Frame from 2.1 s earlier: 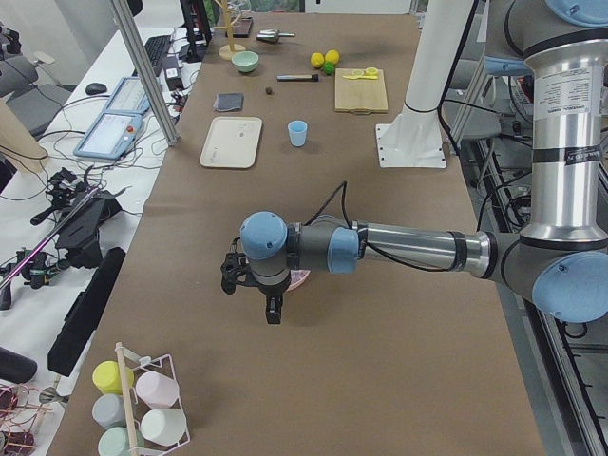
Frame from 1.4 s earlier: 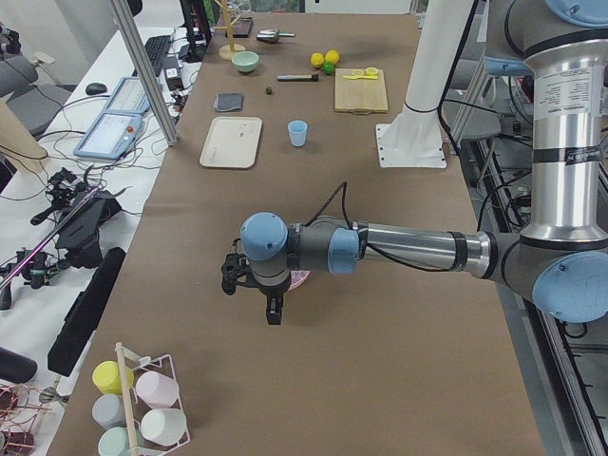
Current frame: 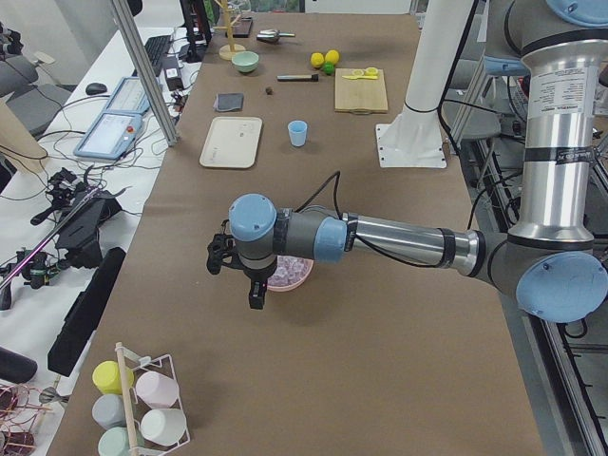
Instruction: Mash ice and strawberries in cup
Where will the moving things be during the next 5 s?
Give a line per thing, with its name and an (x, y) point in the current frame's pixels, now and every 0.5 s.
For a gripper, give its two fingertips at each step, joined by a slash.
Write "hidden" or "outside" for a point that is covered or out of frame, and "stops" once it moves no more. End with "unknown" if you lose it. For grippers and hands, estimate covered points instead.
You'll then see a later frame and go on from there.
robot's left gripper: (260, 302)/(266, 269) (239, 291)/(252, 260) (224, 287)/(243, 260) (233, 282)/(248, 255) (250, 264)/(261, 240) (270, 273)/(281, 249) (277, 275)/(287, 252) (279, 275)/(286, 260) (278, 278)/(285, 263) stops

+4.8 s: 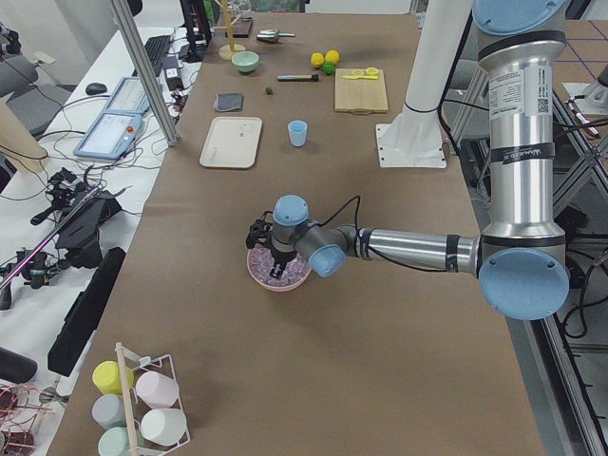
clear ice cube: (275, 277) (273, 272) (271, 267) (262, 249) (248, 223) hidden hidden hidden hidden (301, 125) hidden
robot's left gripper: (277, 278)/(283, 265) (279, 275)/(282, 267) (277, 268)/(280, 262) (262, 246)/(265, 240) (248, 211)/(250, 205) (256, 177)/(257, 171) (274, 149)/(275, 143) (292, 125)/(291, 120) (296, 127)/(296, 122) (299, 124)/(299, 119) (301, 130)/(299, 112)

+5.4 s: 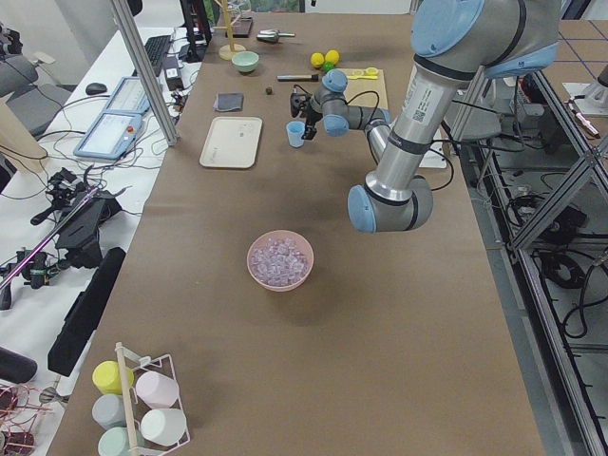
robot's left gripper: (303, 139)/(302, 120) (304, 155)/(306, 138) (286, 193)/(296, 177) (265, 227)/(282, 211) (265, 252)/(284, 235) (277, 265)/(295, 246) (279, 267)/(294, 247) (280, 267)/(294, 249) (283, 265)/(295, 248) stops

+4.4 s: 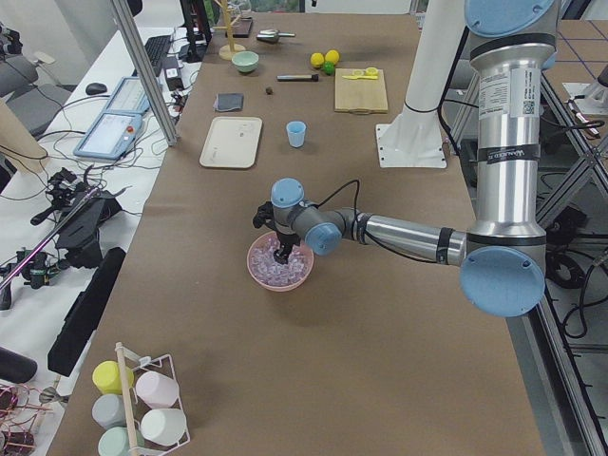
clear ice cube: (282, 262) (282, 262) (282, 260) (280, 256) (276, 238) (270, 204) (266, 173) (277, 156) (288, 140) (296, 126) hidden
robot's left gripper: (285, 263)/(296, 247) (287, 264)/(297, 249) (288, 263)/(296, 251) (289, 258)/(294, 252) (278, 246)/(282, 239) (260, 211)/(263, 204) (267, 169)/(268, 163) (284, 139)/(284, 133) (292, 128)/(292, 122) (295, 126)/(294, 120) (296, 128)/(294, 113)

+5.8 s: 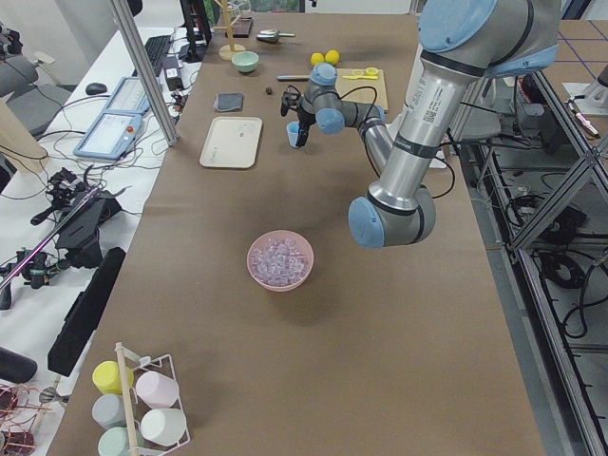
robot's left gripper: (297, 147)/(300, 129) (286, 182)/(293, 163) (275, 227)/(287, 208) (270, 264)/(284, 245) (279, 273)/(291, 251) (284, 275)/(295, 253) (286, 273)/(295, 256) (289, 270)/(297, 253) (291, 271)/(299, 255) (293, 272)/(300, 258) (294, 272)/(300, 260)

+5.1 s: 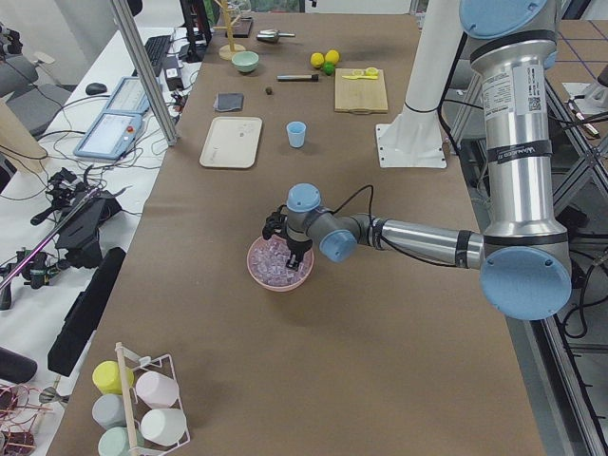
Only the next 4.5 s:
clear ice cube: (292, 270) (290, 263) (278, 246) (270, 218) (272, 187) (280, 160) (293, 136) hidden hidden hidden
robot's left gripper: (295, 270)/(299, 261) (294, 265)/(297, 259) (281, 247)/(285, 241) (266, 219)/(269, 212) (266, 187)/(267, 180) (279, 157)/(279, 151) (292, 134)/(291, 128) (293, 127)/(292, 122) (299, 132)/(296, 120) (305, 139)/(304, 122)

